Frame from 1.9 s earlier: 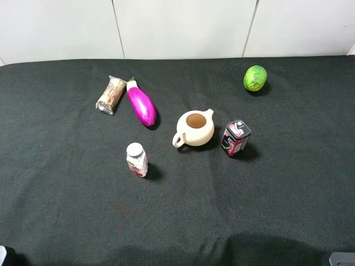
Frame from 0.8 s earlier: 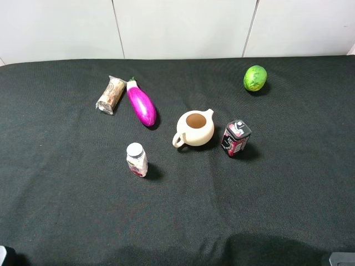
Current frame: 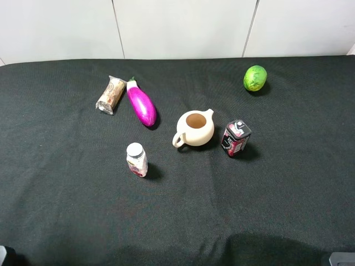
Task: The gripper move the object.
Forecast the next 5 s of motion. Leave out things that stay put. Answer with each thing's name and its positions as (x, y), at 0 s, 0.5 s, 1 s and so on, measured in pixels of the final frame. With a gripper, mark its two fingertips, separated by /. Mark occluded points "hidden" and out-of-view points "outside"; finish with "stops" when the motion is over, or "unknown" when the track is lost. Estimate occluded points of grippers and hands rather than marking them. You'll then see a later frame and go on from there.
black robot gripper: outside outside outside (36, 110)/(37, 112) (76, 118)/(78, 120) (112, 130)/(114, 132) (130, 145)/(132, 146) (143, 157)/(146, 159) (148, 165)/(151, 167) (146, 168)/(150, 171) (141, 166)/(153, 173)

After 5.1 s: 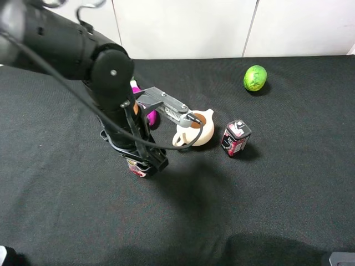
black robot gripper: (140, 166)/(153, 173) (125, 152)/(161, 168) (125, 152)/(161, 168) (126, 151)/(162, 167) (126, 155)/(162, 171) (123, 157)/(157, 174) (121, 158)/(154, 175) (121, 158)/(154, 176) (121, 161)/(152, 178) (122, 163)/(151, 178) (128, 165)/(148, 176)

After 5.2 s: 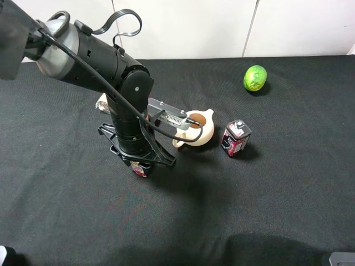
small white bottle with pink label: (138, 160) (136, 151) (135, 143) (147, 110) (161, 85) (174, 63) (187, 55) (200, 56) (200, 62) (201, 67) (203, 72)
black robot gripper: (131, 166)/(148, 175) (129, 158)/(147, 167) (127, 149)/(146, 159) (137, 116)/(158, 125) (150, 91)/(172, 99) (164, 70)/(185, 77) (177, 63)/(198, 69) (189, 65)/(210, 71) (190, 70)/(208, 76) (191, 75)/(209, 81) (194, 80)/(211, 85)

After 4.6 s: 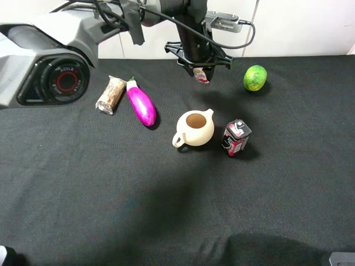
small white bottle with pink label: (201, 68) (203, 73) (204, 80) (203, 89) (200, 92) (199, 93) (198, 94) stops
black robot gripper: (192, 76)/(210, 81) (194, 81)/(212, 86) (194, 87)/(211, 94) (192, 95)/(209, 102) (190, 98)/(206, 105) (189, 99)/(206, 106) (188, 100)/(205, 108) (188, 100)/(205, 108) (187, 100)/(206, 108) (184, 98)/(209, 109) (188, 88)/(215, 98)

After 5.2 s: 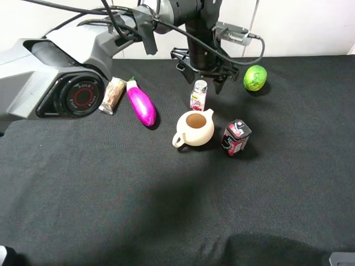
black robot gripper: (190, 84)/(217, 94) (194, 53)/(224, 63) outside outside outside (31, 15)/(34, 14) outside outside outside outside outside

